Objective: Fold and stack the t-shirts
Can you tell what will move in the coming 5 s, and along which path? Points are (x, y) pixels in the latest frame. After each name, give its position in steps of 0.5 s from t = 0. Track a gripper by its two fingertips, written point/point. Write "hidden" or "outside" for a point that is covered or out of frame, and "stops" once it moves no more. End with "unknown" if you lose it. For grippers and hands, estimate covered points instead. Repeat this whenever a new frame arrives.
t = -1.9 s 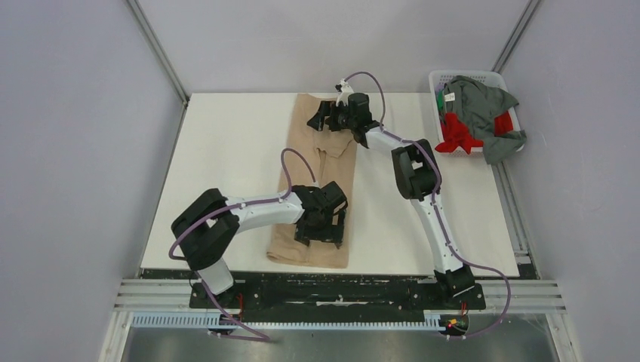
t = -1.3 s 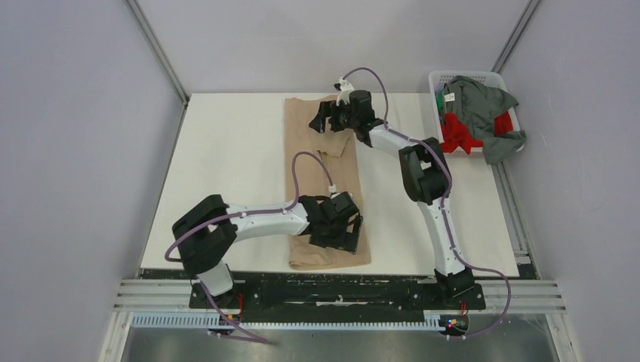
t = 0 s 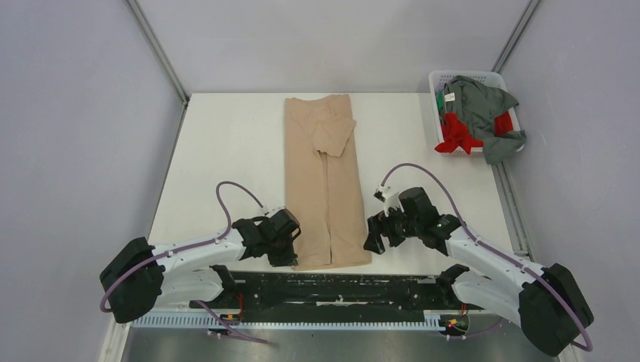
tan t-shirt: (325, 184) (325, 184) (324, 182) (324, 178) (323, 168) (322, 157) (322, 152) (322, 152) (322, 152) (322, 152) (322, 165)
robot's left gripper: (296, 262)/(296, 262) (297, 263)/(297, 263) (298, 263)/(298, 263) (307, 240)/(307, 240) (306, 191)/(306, 191) (300, 169)/(300, 169) (293, 166)/(297, 164) (274, 158)/(297, 147) (274, 211)/(291, 202) (291, 205)/(295, 203) (292, 205)/(292, 205)
robot's right gripper: (364, 247)/(380, 235) (368, 267)/(378, 259) (365, 265)/(365, 265) (353, 241)/(353, 241) (350, 188)/(350, 188) (348, 163)/(348, 163) (347, 156)/(348, 156) (343, 154)/(365, 149) (356, 199)/(376, 196) (356, 199)/(368, 197) (358, 202)/(358, 202)

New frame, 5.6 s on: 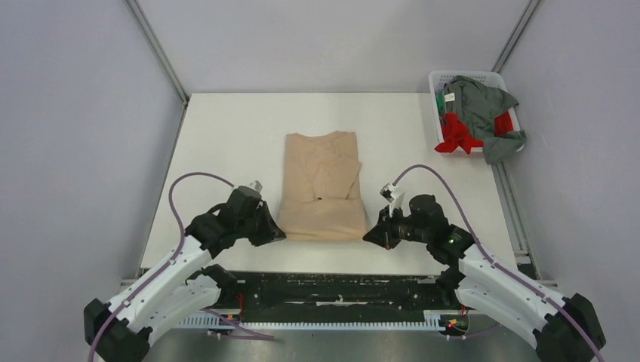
tan t-shirt: (322, 188) (320, 173) (318, 168) (317, 164) stops
robot's left gripper: (283, 235)/(283, 235) (283, 194)/(283, 194) (283, 154)/(283, 154) (284, 141)/(289, 138) (288, 134)/(308, 121) (299, 142)/(319, 132) (295, 143)/(316, 131) (291, 158)/(314, 148) (291, 185)/(311, 173) (275, 174)/(297, 163) (281, 167)/(292, 162)
robot's right gripper: (364, 237)/(364, 237) (362, 188)/(363, 187) (358, 154)/(359, 154) (355, 139)/(356, 139) (349, 133)/(368, 133) (332, 136)/(349, 135) (334, 139)/(353, 135) (323, 174)/(339, 166) (331, 190)/(348, 183) (344, 182)/(363, 170) (360, 188)/(382, 177)

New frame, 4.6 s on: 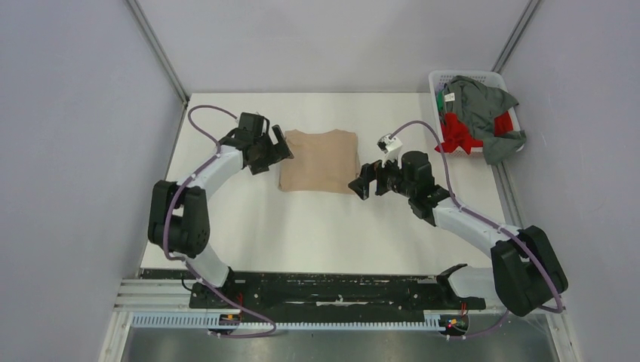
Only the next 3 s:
tan t-shirt: (320, 161) (319, 161) (286, 151) (243, 140) (221, 134) stops
robot's left gripper: (270, 168)/(292, 156) (287, 164)/(287, 164) (256, 146)/(256, 146) (202, 130)/(202, 130) (179, 126)/(203, 121) (249, 134)/(277, 129) (258, 184)/(284, 179)
robot's right gripper: (349, 184)/(370, 173) (363, 190)/(385, 179) (365, 195)/(386, 183) (369, 191)/(393, 179) (370, 191)/(394, 179) (381, 184)/(407, 179) (390, 188)/(417, 186)

